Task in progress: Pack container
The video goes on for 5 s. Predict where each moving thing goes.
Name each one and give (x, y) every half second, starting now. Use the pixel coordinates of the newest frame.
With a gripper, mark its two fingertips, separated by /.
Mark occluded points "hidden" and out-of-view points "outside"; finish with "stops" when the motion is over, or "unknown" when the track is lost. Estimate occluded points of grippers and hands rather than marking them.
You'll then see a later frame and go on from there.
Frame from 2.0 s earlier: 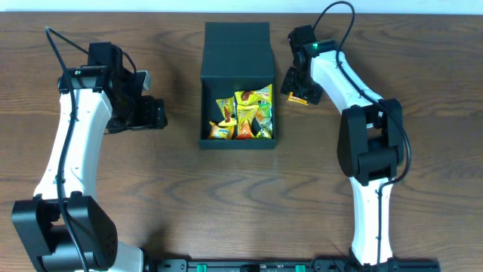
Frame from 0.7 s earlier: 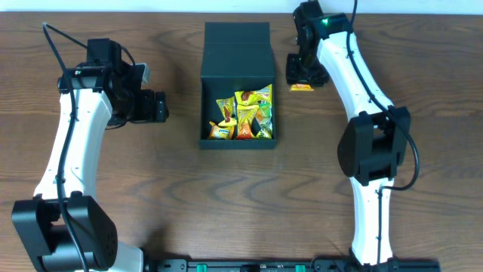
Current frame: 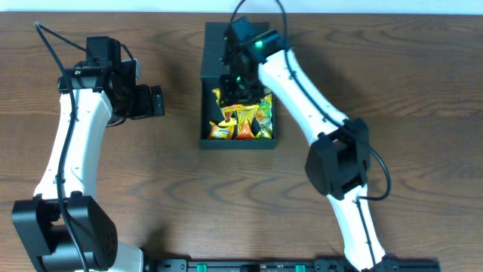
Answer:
small yellow snack packet: (228, 100) (212, 110) (213, 109) stops
robot's left gripper: (126, 113)/(162, 108) (126, 115)/(162, 109) (123, 118)/(160, 113) (123, 119)/(160, 114) (123, 120)/(160, 114) (123, 120)/(160, 115) (129, 112)/(164, 108) (175, 93)/(186, 88) (175, 43)/(175, 42) (174, 34)/(174, 33) (188, 65)/(188, 64)
robot's right gripper: (219, 106)/(234, 105) (207, 117)/(221, 114) (205, 121)/(220, 120) (206, 116)/(220, 116) (204, 110)/(233, 109) (209, 109)/(224, 109) (210, 96)/(224, 96) (252, 63)/(252, 63) (300, 26)/(300, 26) (292, 48)/(292, 48) (283, 56)/(283, 56)

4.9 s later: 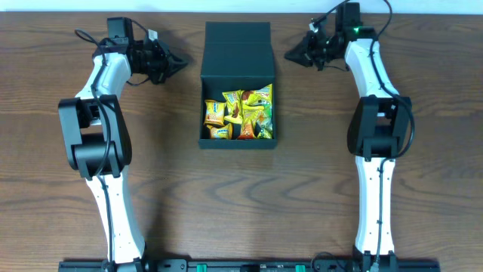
dark green hinged box lid: (238, 49) (238, 49) (238, 42) (239, 35) (238, 41) (238, 68) (238, 90) (238, 111) stops
robot's left gripper: (186, 63)/(187, 62) (200, 71)/(200, 71) (205, 61)/(205, 61) (206, 28)/(206, 27) (212, 29)/(212, 29) (220, 54)/(220, 54) (214, 62)/(214, 62) (182, 50)/(183, 50) (132, 5)/(133, 6) (62, 81)/(64, 81) (95, 149)/(96, 149)
robot's right gripper: (286, 55)/(286, 55) (274, 65)/(274, 65) (266, 59)/(266, 59) (264, 41)/(264, 41) (274, 42)/(274, 42) (265, 57)/(265, 57) (261, 60)/(261, 60) (289, 62)/(289, 62) (377, 8)/(377, 8) (445, 35)/(445, 35) (427, 150)/(427, 150)

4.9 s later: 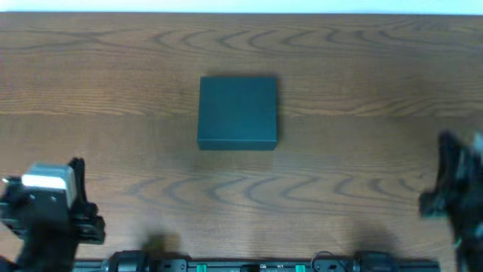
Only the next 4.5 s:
robot's left gripper: (81, 153)/(83, 154) (139, 147)/(140, 147) (145, 189)/(145, 188) (150, 180)/(156, 179) (147, 172)/(180, 175) (145, 172)/(179, 176) (134, 163)/(169, 164) (119, 160)/(158, 159) stops
robot's right gripper: (440, 130)/(440, 130) (369, 150)/(369, 150) (348, 171)/(353, 171) (342, 166)/(344, 166) (321, 172)/(346, 162) (315, 176)/(350, 161) (315, 176)/(350, 161) (315, 177)/(350, 161) (318, 172)/(355, 156) (320, 171)/(358, 154)

